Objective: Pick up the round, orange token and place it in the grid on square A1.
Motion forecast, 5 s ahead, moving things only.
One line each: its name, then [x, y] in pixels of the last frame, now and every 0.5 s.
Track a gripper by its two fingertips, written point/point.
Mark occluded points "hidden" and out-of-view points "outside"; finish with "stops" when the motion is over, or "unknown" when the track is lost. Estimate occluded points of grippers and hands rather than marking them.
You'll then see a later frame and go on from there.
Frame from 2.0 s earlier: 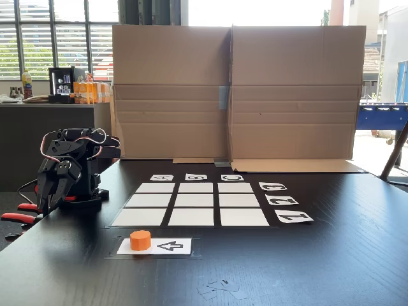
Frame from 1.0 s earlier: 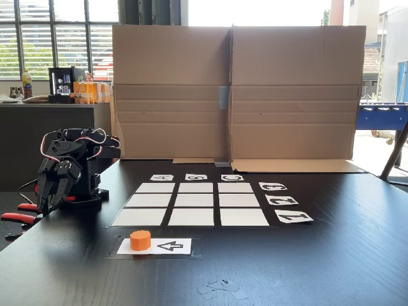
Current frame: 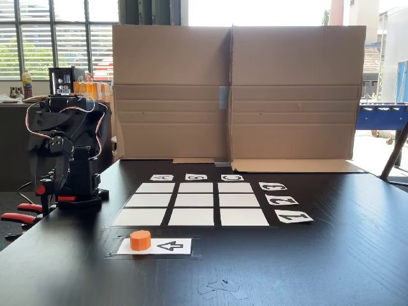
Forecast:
orange token: [140, 240] [140, 240] [140, 240] [140, 240] [141, 240] [142, 240] [141, 240] [138, 241] [132, 241] [126, 208] [121, 167]
black robot gripper: [38, 191]/[55, 193] [53, 196]/[85, 194] [96, 212]/[128, 206] [119, 226]/[151, 220] [129, 234]/[161, 226] [125, 238]/[158, 229] [120, 243]/[154, 234] [120, 245]/[151, 238] [120, 246]/[145, 241] [116, 213]/[139, 208] [111, 171]/[133, 166]

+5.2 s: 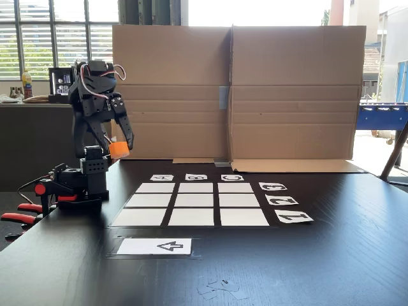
orange token: [119, 150] [118, 171] [120, 189] [128, 203] [135, 209] [137, 211] stops
black robot gripper: [109, 154]/[131, 149] [108, 175]/[129, 171] [110, 193]/[129, 189] [119, 207]/[138, 201] [127, 214]/[144, 207] [130, 215]/[146, 209] [131, 216]/[148, 210] [129, 214]/[149, 207] [129, 205]/[153, 197] [103, 168]/[134, 162] [54, 142]/[87, 139]

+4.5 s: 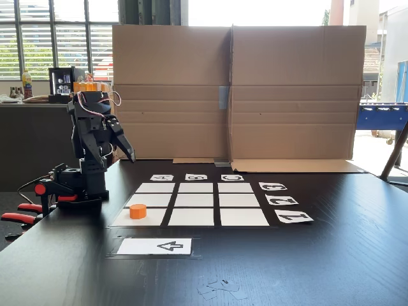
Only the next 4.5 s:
black robot gripper: [103, 168]/[134, 162] [54, 142]/[87, 139] [41, 163]/[68, 164] [41, 181]/[60, 181] [41, 190]/[54, 189] [41, 193]/[49, 193] [41, 195]/[46, 194] stops

